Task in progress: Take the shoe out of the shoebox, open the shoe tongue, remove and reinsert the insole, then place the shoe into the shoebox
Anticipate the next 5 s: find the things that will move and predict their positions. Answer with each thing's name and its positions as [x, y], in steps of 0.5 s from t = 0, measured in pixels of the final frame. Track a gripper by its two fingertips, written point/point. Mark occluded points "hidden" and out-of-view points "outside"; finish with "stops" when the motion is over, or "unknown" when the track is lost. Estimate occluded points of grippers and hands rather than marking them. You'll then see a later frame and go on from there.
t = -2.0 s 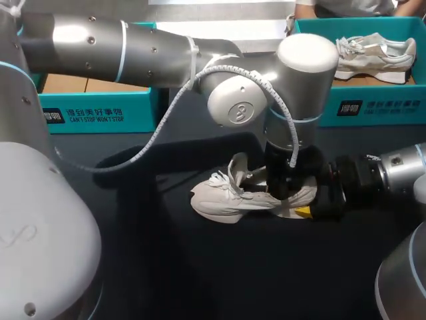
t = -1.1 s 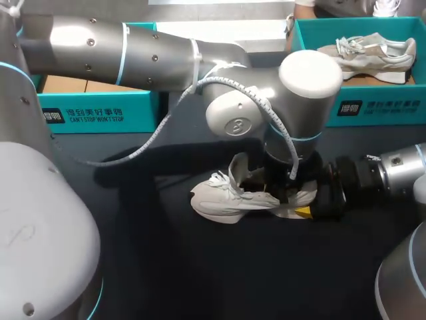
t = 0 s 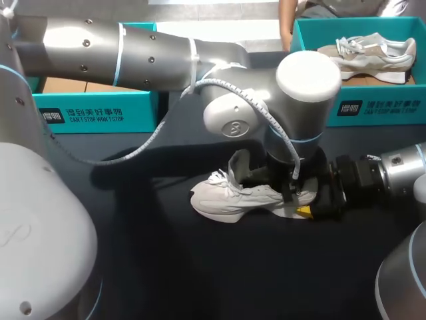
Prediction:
blue and black insole: [258, 190] [260, 187] [260, 185] [265, 177] [270, 171] [272, 167] [273, 168] [274, 169] [275, 175] [276, 179] [276, 179]
robot's left gripper: [275, 195]/[275, 196] [273, 187]/[274, 188] [273, 186]/[273, 187] [271, 172]/[271, 173] [278, 163]/[278, 163] [284, 153]/[289, 162] [277, 152]/[285, 167] [281, 155]/[290, 170] [274, 159]/[285, 174] [275, 162]/[289, 180] [280, 168]/[294, 186]

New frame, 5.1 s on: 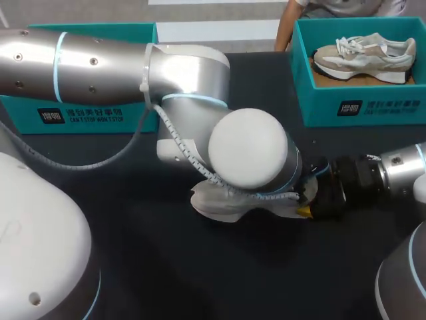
blue and black insole: [276, 179] [276, 179] hidden hidden hidden hidden hidden [283, 171] [289, 155] [294, 123] [286, 94]
robot's left gripper: [281, 170]/[296, 188] [282, 171]/[296, 189] [279, 172]/[294, 189] [285, 170]/[295, 186] [282, 169]/[291, 185] [283, 168]/[291, 182] [289, 175]/[290, 177] [298, 168]/[299, 170] [300, 143]/[301, 145] [309, 112]/[310, 113] [302, 76]/[303, 78]

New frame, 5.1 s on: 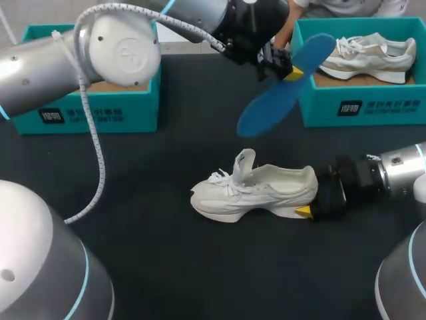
blue and black insole: [284, 89] [274, 81] [254, 74] [230, 77] [216, 87] [205, 100] [200, 97] [199, 96] [198, 97] [208, 101] [219, 108]
robot's left gripper: [298, 77]/[298, 78] [291, 70]/[291, 71] [263, 53]/[264, 54] [239, 49]/[239, 49] [224, 51]/[224, 50] [214, 66]/[213, 65] [209, 63]/[209, 62] [210, 60]/[209, 60] [211, 56]/[210, 55] [215, 54]/[215, 52] [224, 62]/[223, 61]

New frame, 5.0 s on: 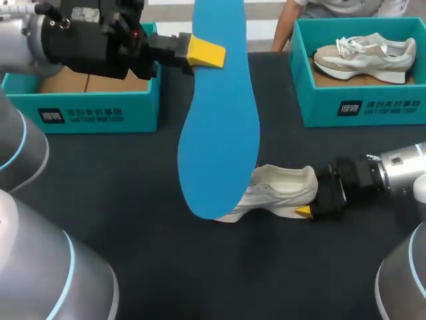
robot's right gripper: [295, 212]/[292, 188] [295, 212]/[292, 188] [296, 214]/[293, 186] [296, 210]/[294, 182] [296, 204]/[293, 176] [298, 195]/[294, 166] [303, 195]/[298, 163] [306, 194]/[300, 161] [306, 193]/[299, 161] [307, 192]/[299, 160] [300, 197]/[292, 165]

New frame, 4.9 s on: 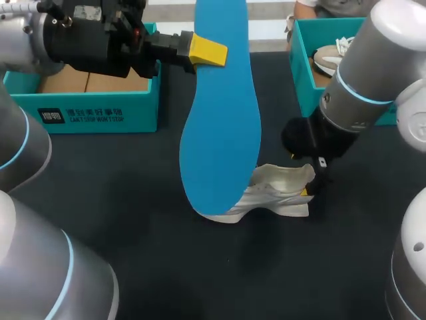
white sneaker: [253, 195] [253, 195] [253, 195] [253, 195] [253, 195] [250, 194] [247, 194] [244, 194] [246, 197] [244, 198] [243, 199]
robot's right gripper: [304, 196]/[296, 163] [287, 191]/[279, 160] [278, 182]/[271, 152] [262, 182]/[260, 168] [261, 180]/[261, 179] [268, 179]/[268, 178] [268, 178]/[268, 178] [253, 191]/[254, 191] [256, 197]/[257, 197] [253, 201]/[254, 201] [240, 194]/[258, 196]

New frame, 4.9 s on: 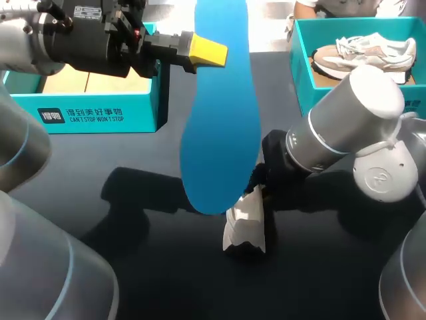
blue and black insole: [220, 106] [220, 106] [220, 106] [220, 106] [220, 106] [220, 106] [220, 106] [229, 80] [235, 54] [226, 52] [219, 50]
robot's left gripper: [225, 61]/[225, 59] [225, 61]/[225, 59] [225, 61]/[225, 59] [225, 61]/[225, 59] [225, 61]/[225, 59] [225, 61]/[225, 59] [225, 61]/[225, 59] [226, 42]/[226, 42] [235, 22]/[235, 23] [229, 44]/[230, 47] [221, 52]/[221, 54]
robot's right gripper: [244, 198]/[257, 200] [245, 182]/[272, 189] [257, 173]/[280, 185] [277, 143]/[286, 166] [293, 115]/[284, 142] [294, 94]/[289, 124] stops

